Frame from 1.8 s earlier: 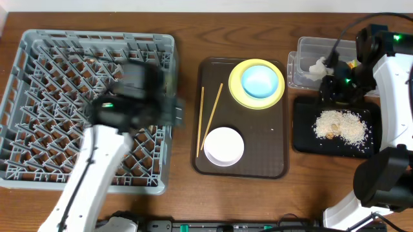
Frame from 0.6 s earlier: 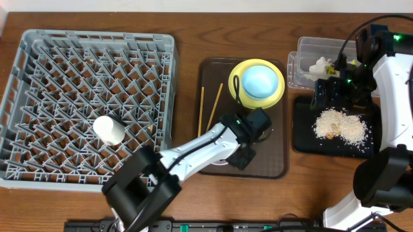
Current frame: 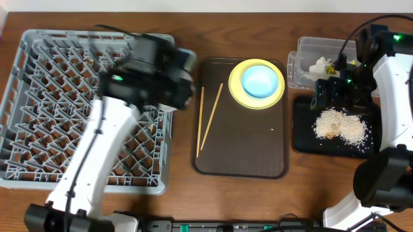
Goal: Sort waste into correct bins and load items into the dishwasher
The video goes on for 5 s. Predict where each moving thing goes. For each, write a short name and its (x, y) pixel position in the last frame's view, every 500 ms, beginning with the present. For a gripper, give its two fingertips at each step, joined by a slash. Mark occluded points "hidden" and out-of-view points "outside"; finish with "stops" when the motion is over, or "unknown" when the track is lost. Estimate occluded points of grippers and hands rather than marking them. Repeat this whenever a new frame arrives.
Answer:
white bowl: (173, 92) (131, 73) (121, 65) (115, 67) (119, 70) (120, 67) (116, 71) (110, 82) stops
left gripper: (183, 97)/(190, 90) (139, 67)/(135, 71) (124, 59)/(120, 64) (118, 61)/(115, 66) (123, 63)/(119, 68) (123, 63)/(120, 65) (121, 70)/(117, 67) (105, 80)/(100, 75) (97, 77)/(98, 62) (214, 93)/(219, 70) (252, 112)/(263, 95)
right gripper: (319, 81)/(314, 107) (319, 81)/(314, 107) (319, 81)/(314, 107) (319, 81)/(314, 107) (319, 81)/(314, 107) (319, 81)/(314, 107) (319, 81)/(314, 107) (319, 81)/(314, 107) (319, 81)/(314, 107) (333, 87)/(329, 114) (349, 90)/(344, 117)

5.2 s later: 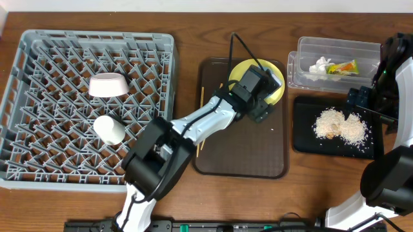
light blue bowl: (259, 82) (251, 82) (241, 83) hidden (156, 53) (146, 64) (143, 61) (142, 64) (136, 69) (137, 74) (137, 74)
left gripper: (259, 119)/(271, 106) (252, 114)/(262, 104) (244, 107)/(253, 96) (205, 81)/(210, 71) (161, 50)/(157, 55) (146, 57)/(143, 62) (143, 55)/(139, 60) (140, 53)/(137, 60) (129, 47)/(124, 60) (106, 35)/(98, 57) (138, 39)/(129, 57)

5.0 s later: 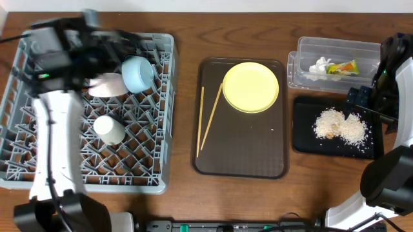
yellow plate: (250, 88) (250, 88) (250, 88) (248, 88) (244, 88) (241, 85) (222, 77) (192, 66) (162, 54) (160, 56) (164, 61)
left gripper: (138, 39)/(129, 57) (227, 99)/(234, 75) (251, 119)/(261, 104) (257, 125)/(267, 115) (255, 122)/(262, 113) (256, 119)/(264, 111) (236, 102)/(241, 96) (203, 75)/(204, 74) (169, 48)/(166, 52) (163, 43)/(158, 51) (163, 43)/(157, 54)

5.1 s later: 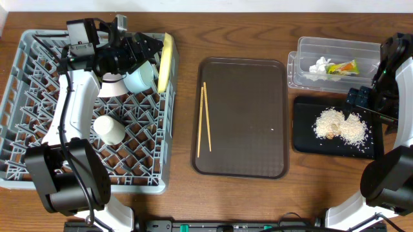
wooden chopstick: (207, 117) (207, 117) (207, 117) (207, 117) (211, 116) (215, 116) (213, 116) (183, 117) (150, 116) (151, 124) (157, 132)
left gripper: (163, 43)/(157, 55) (162, 42)/(155, 60) (213, 106)/(214, 81) (206, 116)/(230, 116) (210, 117)/(224, 117) (214, 119)/(219, 119) (212, 118)/(217, 118) (181, 118)/(186, 118) (148, 117)/(153, 117) (149, 123)/(154, 123) (154, 130)/(159, 130)

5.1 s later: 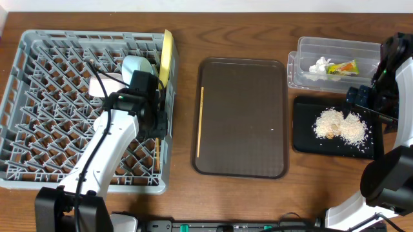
wooden chopstick: (200, 122) (200, 122) (200, 122) (200, 122) (200, 122) (201, 122) (204, 123) (206, 123) (179, 123) (151, 122) (157, 128)
left gripper: (155, 131)/(159, 131) (154, 127)/(169, 127) (171, 125)/(188, 127) (193, 128)/(210, 134) (197, 127)/(214, 131) (198, 127)/(213, 130) (202, 129)/(207, 130) (203, 128)/(209, 130) (176, 127)/(182, 128) (149, 126)/(155, 127) (155, 128)/(160, 128)

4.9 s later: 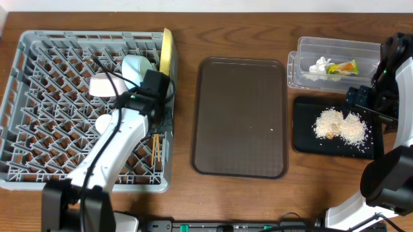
wooden chopstick: (157, 126) (159, 134) stops
left gripper: (155, 128)/(160, 128) (156, 129)/(163, 129) (153, 129)/(168, 129) (154, 128)/(168, 125) (165, 132)/(169, 114) (153, 133)/(152, 106) (145, 152)/(142, 121) (138, 182)/(134, 155) stops
right gripper: (350, 90)/(345, 117) (350, 90)/(345, 117) (350, 90)/(345, 117) (349, 86)/(343, 113) (340, 65)/(333, 90) (332, 56)/(324, 80) (334, 84)/(326, 108) (336, 118)/(326, 141) (336, 118)/(326, 142) (336, 119)/(326, 142) (333, 115)/(325, 139)

